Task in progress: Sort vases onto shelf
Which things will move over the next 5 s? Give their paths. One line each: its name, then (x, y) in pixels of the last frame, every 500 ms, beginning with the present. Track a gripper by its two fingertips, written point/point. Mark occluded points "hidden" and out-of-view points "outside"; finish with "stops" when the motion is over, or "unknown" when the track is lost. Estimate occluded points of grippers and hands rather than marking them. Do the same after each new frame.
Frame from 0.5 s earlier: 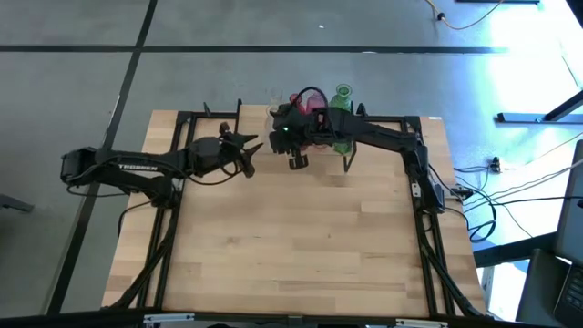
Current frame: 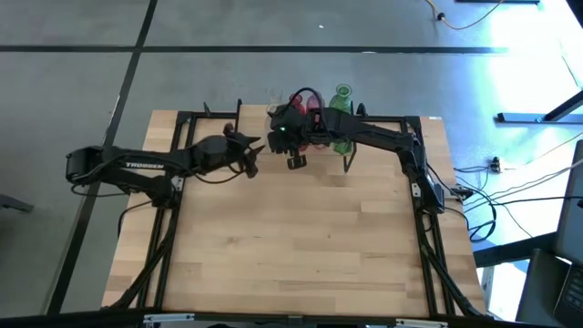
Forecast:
robot's left gripper: (261, 138)/(265, 145) (262, 140)/(266, 146) (263, 140)/(267, 147) (263, 140)/(267, 147) (263, 140)/(267, 146) (263, 139)/(267, 146) (263, 139)/(267, 146) (266, 146)/(269, 153) (266, 146)/(269, 153) (252, 165)/(253, 169) (236, 179)/(236, 179)
robot's right gripper: (279, 139)/(279, 139) (279, 141)/(279, 140) (279, 144)/(278, 138) (279, 141)/(277, 134) (280, 138)/(279, 131) (281, 133)/(281, 125) (280, 137)/(279, 130) (281, 138)/(280, 130) (289, 136)/(288, 128) (327, 158)/(328, 149) (348, 178)/(349, 171)

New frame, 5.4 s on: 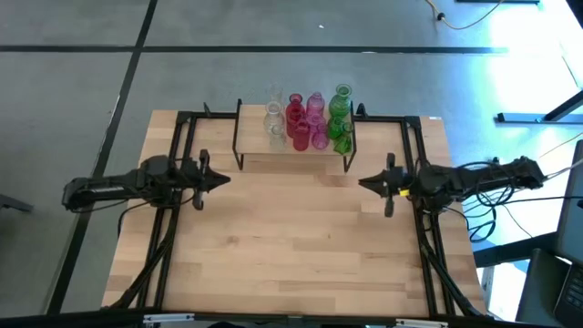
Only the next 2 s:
robot's right gripper: (358, 183)/(358, 182) (361, 189)/(361, 188) (360, 192)/(360, 192) stops

